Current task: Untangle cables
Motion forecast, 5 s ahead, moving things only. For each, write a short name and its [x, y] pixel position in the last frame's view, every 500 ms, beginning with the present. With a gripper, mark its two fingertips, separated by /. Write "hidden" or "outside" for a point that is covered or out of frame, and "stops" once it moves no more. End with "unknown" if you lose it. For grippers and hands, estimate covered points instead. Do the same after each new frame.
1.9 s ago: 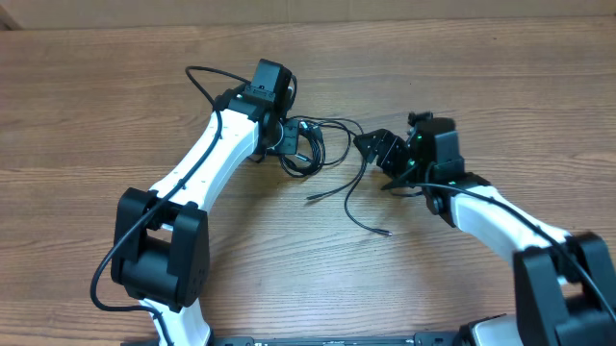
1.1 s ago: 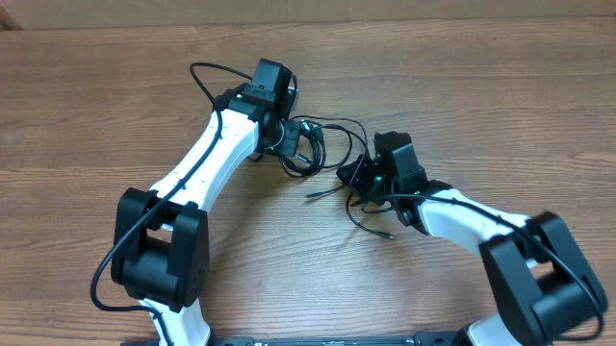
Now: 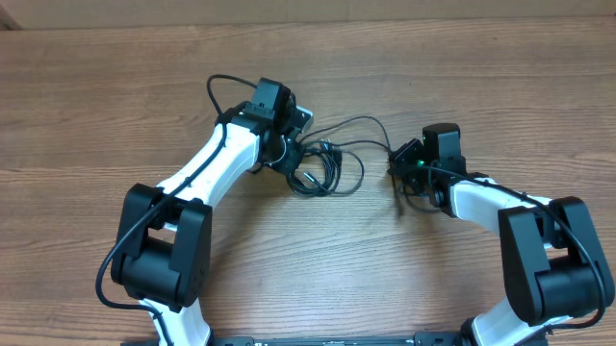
tangled black cables: [336, 166] [341, 181] [340, 183] [340, 183] [340, 181] [356, 175] [338, 166] [319, 157] [304, 150] [320, 150] [323, 149]
robot's left gripper: [292, 160]/[292, 160] [295, 187]/[299, 189] [297, 150]/[317, 158] [294, 160]/[312, 165] [302, 175]/[303, 175] [324, 163]/[325, 163] [320, 151]/[321, 151] [288, 135]/[288, 135] [259, 142]/[259, 142] [286, 149]/[286, 149] [289, 149]/[289, 149]
robot's right gripper: [393, 157]/[393, 157] [397, 154]/[397, 154] [397, 154]/[397, 154] [397, 154]/[397, 154] [390, 148]/[393, 152] [355, 152]/[367, 160] [339, 188]/[343, 191] [321, 203]/[326, 205] [319, 189]/[323, 191] [320, 155]/[320, 155] [328, 174]/[328, 174]

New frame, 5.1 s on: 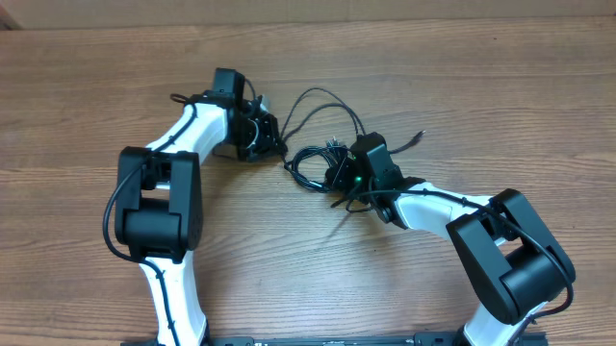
tangled black cables: [323, 149] [302, 145] [295, 146] stops
robot's left gripper: [284, 149]/[284, 148] [247, 149]/[247, 149] [220, 157]/[230, 140] [220, 156]/[234, 135] [266, 167]/[291, 155] [284, 183]/[304, 172] [286, 188]/[306, 175] [288, 195]/[308, 181] [288, 198]/[308, 182] [286, 193]/[303, 178] [284, 191]/[299, 178]
robot's right gripper: [331, 174]/[331, 174] [343, 175]/[343, 175] [345, 175]/[345, 175] [346, 173]/[346, 173] [336, 171]/[341, 175] [334, 167]/[344, 174] [327, 165]/[336, 171] [323, 168]/[334, 174] [319, 172]/[330, 177] stops

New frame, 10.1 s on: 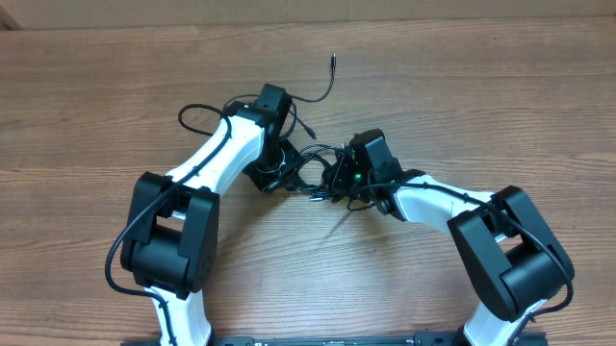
robot's left gripper: [288, 183]/[288, 183] [288, 183]/[288, 183] [284, 186]/[291, 180] [279, 189]/[293, 177] [292, 185]/[292, 184] [290, 191]/[306, 180] [292, 197]/[307, 183] [297, 194]/[306, 185] [296, 191]/[305, 180] [277, 197]/[304, 165] [276, 197]/[304, 164]
robot's right gripper: [327, 175]/[332, 178] [331, 176]/[332, 176] [326, 172]/[334, 176] [326, 171]/[334, 176] [326, 171]/[334, 176] [325, 171]/[334, 176] [325, 171]/[334, 176] [325, 171]/[334, 176] [325, 171]/[334, 175] [314, 155]/[345, 171] [315, 154]/[346, 171]

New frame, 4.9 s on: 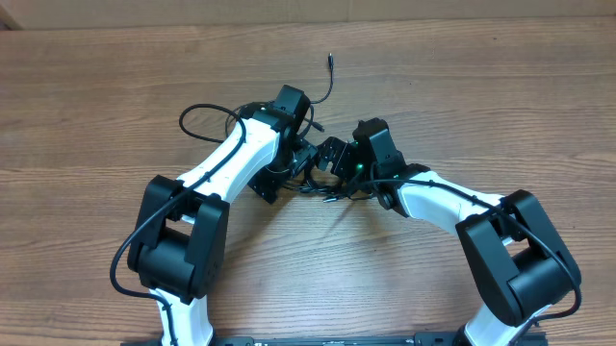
robot's left gripper: [276, 197]/[304, 164] [276, 197]/[304, 164] [276, 197]/[304, 164] [276, 197]/[304, 164] [276, 197]/[304, 164] [276, 197]/[304, 164] [276, 197]/[304, 164] [275, 195]/[303, 163] [277, 195]/[306, 163] [273, 191]/[304, 161] [265, 190]/[300, 162]
robot's right gripper: [315, 154]/[346, 171] [315, 154]/[346, 171] [315, 154]/[346, 171] [315, 154]/[346, 171] [315, 154]/[346, 171] [315, 154]/[346, 171] [315, 154]/[346, 171] [316, 145]/[347, 161] [321, 150]/[341, 160] [327, 154]/[335, 159] [326, 169]/[332, 173]

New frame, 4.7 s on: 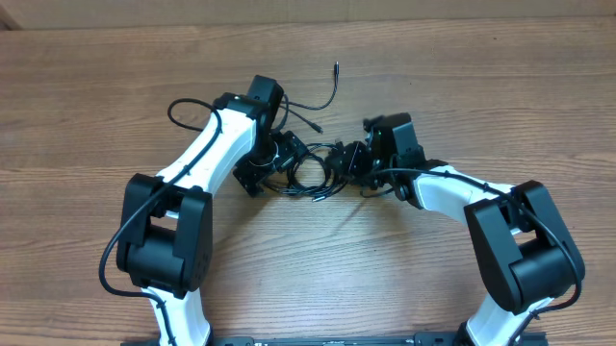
tangled black cables: [298, 152] [298, 152] [298, 152] [298, 152] [298, 152] [298, 149] [297, 146] [296, 143] stops
robot's left gripper: [267, 192]/[300, 163] [280, 179]/[289, 172] [292, 192]/[309, 181] [298, 197]/[315, 183] [302, 196]/[313, 185] [307, 193]/[310, 189] [301, 192]/[311, 182] [297, 190]/[307, 180] [292, 191]/[304, 179] [289, 190]/[303, 174] [288, 182]/[294, 175]
robot's right gripper: [327, 162]/[333, 166] [323, 173]/[330, 178] [326, 173]/[332, 176] [329, 172]/[332, 175] [327, 172]/[331, 175] [326, 171]/[331, 174] [321, 169]/[328, 173] [317, 164]/[325, 169] [314, 163]/[323, 167] stops

